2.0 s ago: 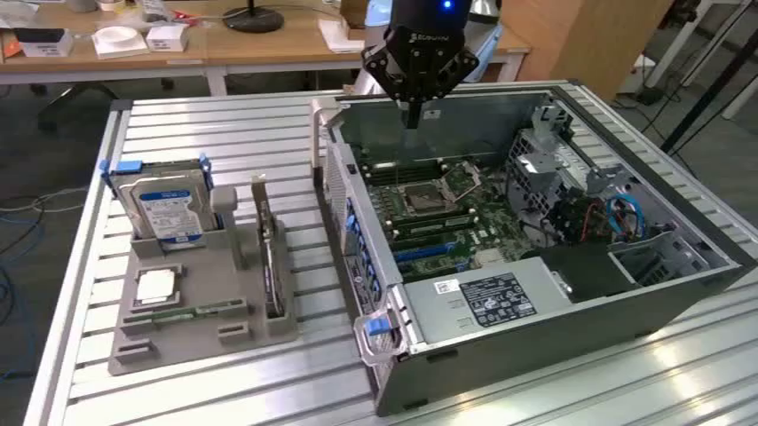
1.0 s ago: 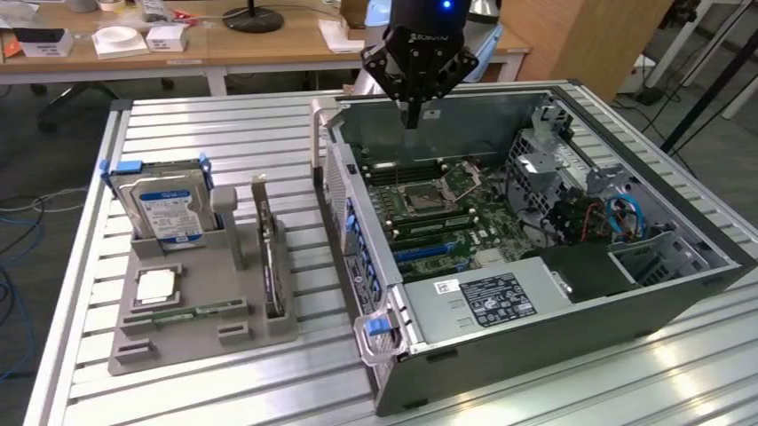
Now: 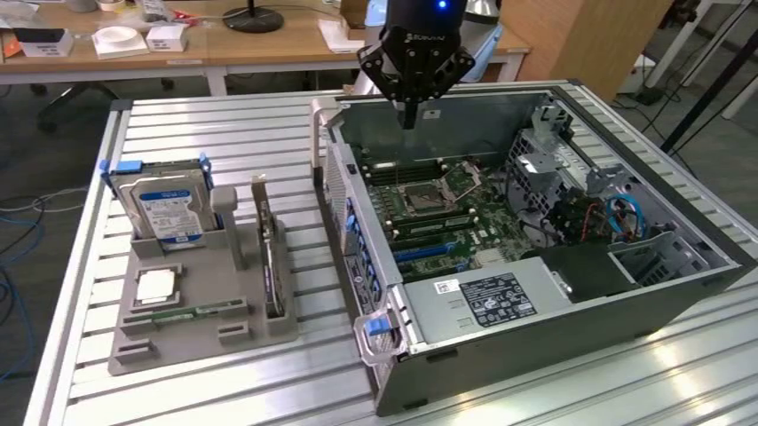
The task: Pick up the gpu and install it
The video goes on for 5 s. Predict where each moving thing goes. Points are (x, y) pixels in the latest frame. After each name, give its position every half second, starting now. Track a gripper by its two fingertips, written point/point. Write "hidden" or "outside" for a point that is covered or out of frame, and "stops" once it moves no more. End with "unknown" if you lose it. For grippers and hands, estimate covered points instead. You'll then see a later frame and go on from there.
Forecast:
gripper: (405, 127)/(405, 127) (404, 127)/(403, 127) (402, 127)/(401, 127) (400, 127)/(400, 127) (399, 127)/(398, 127) (397, 128)/(396, 128) (395, 128)/(394, 128) (393, 128)/(393, 128) stops

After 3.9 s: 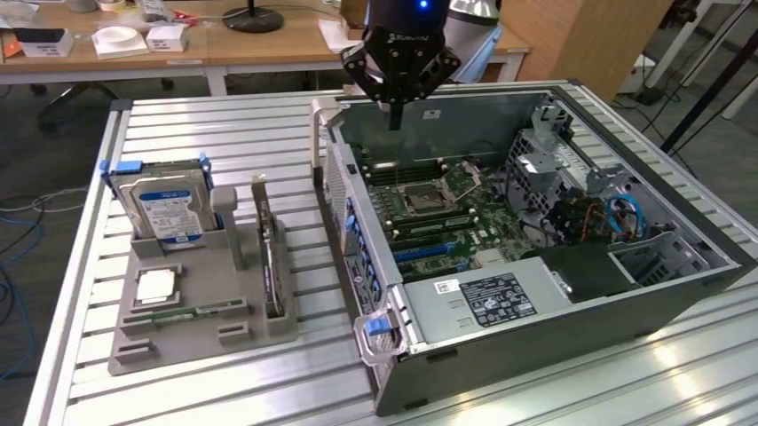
gripper: (392, 128)/(391, 128) (390, 128)/(389, 128) (388, 128)/(387, 129) (385, 129)/(385, 129) (383, 129)/(383, 129) (381, 129)/(381, 129) (379, 129)/(378, 129) (377, 129)/(376, 129) stops

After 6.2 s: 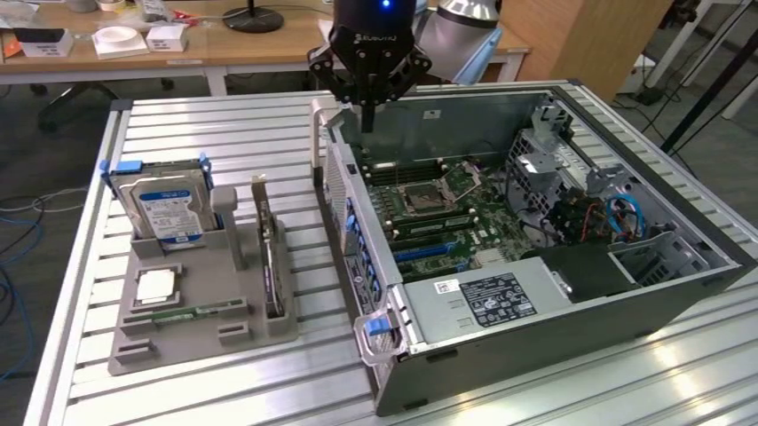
gripper: (365, 130)/(365, 130) (363, 131)/(362, 131) (358, 131)/(358, 131) (354, 132)/(353, 132) (349, 132)/(349, 132) (345, 132)/(344, 132) (341, 133)/(340, 133) (337, 133)/(337, 133) (333, 133)/(333, 133) (330, 134)/(329, 134) (326, 134)/(325, 134)

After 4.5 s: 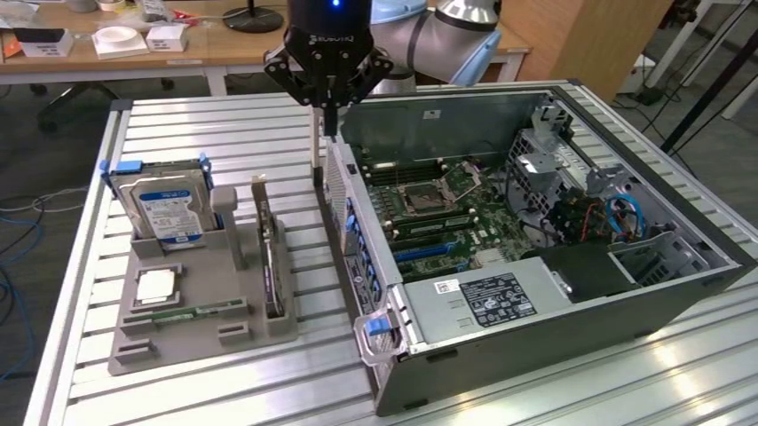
gripper: (330, 134)/(329, 134) (326, 134)/(325, 134) (322, 134)/(322, 134) (318, 135)/(317, 135) (312, 135)/(312, 135) (307, 136)/(306, 136) (301, 136)/(300, 136) (295, 137)/(295, 137) (290, 137)/(289, 137) (284, 138)/(283, 138) (279, 138)/(278, 138)

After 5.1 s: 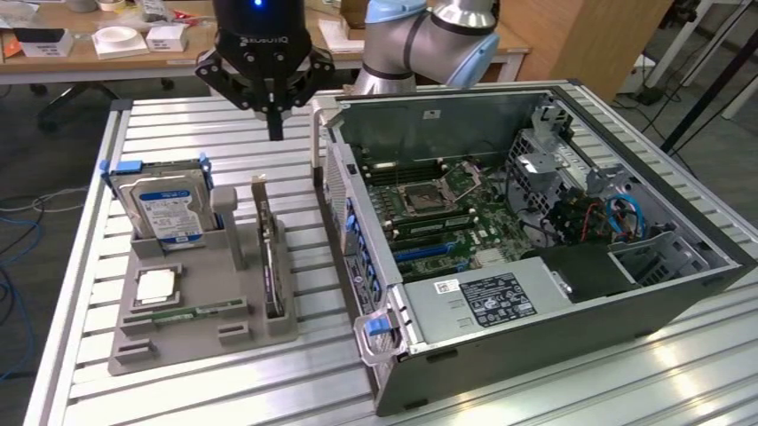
gripper: (278, 138)/(277, 138) (273, 139)/(272, 139) (268, 139)/(268, 139) (264, 140)/(264, 140) (263, 140)/(263, 140) stops

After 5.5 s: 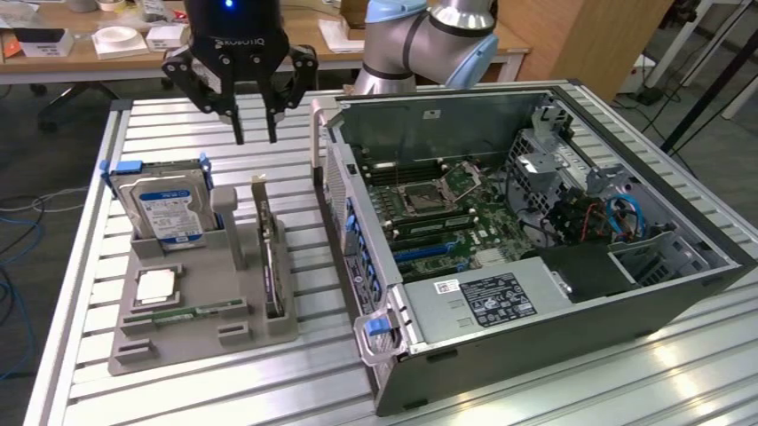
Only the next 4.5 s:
gripper: (267, 141)/(248, 143) (277, 140)/(237, 142) (285, 137)/(229, 140) (288, 136)/(225, 139) (288, 136)/(225, 139) (288, 137)/(225, 140) (288, 138)/(226, 142) (288, 141)/(226, 144) stops

